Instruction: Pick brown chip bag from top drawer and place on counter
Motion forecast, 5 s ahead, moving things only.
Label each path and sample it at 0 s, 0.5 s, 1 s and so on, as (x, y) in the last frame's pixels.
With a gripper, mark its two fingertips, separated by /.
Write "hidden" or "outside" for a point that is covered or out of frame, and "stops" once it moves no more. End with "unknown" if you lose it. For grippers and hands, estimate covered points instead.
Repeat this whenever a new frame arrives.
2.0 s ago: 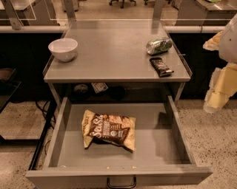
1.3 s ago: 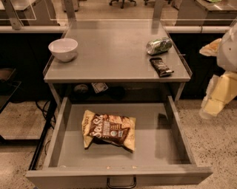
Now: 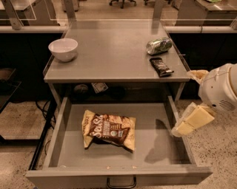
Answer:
robot gripper: (187, 73)/(174, 134) (170, 75)/(155, 132) (141, 83)/(126, 136) (140, 84)/(125, 137) (136, 90)/(121, 142) (125, 101)/(111, 150) (114, 112)/(100, 158) (108, 113)/(95, 155) (105, 116)/(93, 155) (102, 121)/(94, 145) (101, 123)/(95, 141)

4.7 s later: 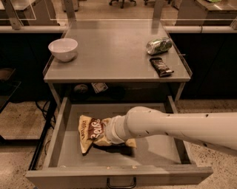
brown chip bag: (106, 133) (105, 132) (104, 131) (104, 128) (107, 119) (116, 102) (118, 91) (114, 78) (107, 58) (100, 43) (101, 47)
robot gripper: (101, 122)/(94, 142) (101, 124)/(95, 140) (101, 123)/(96, 136) (102, 117)/(97, 130) (106, 107)/(102, 120) (119, 89)/(115, 103) (121, 76)/(117, 91) (118, 61)/(114, 77) (110, 41)/(108, 57) (103, 27)/(100, 43) (103, 31)/(100, 46)

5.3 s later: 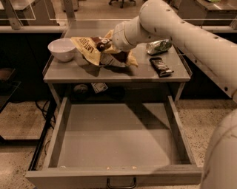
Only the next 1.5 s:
brown chip bag: (104, 52) (106, 52) (108, 52) (109, 52)
robot gripper: (105, 37)/(102, 51) (107, 38)/(104, 52) (109, 39)/(106, 53) (110, 40)/(107, 53)

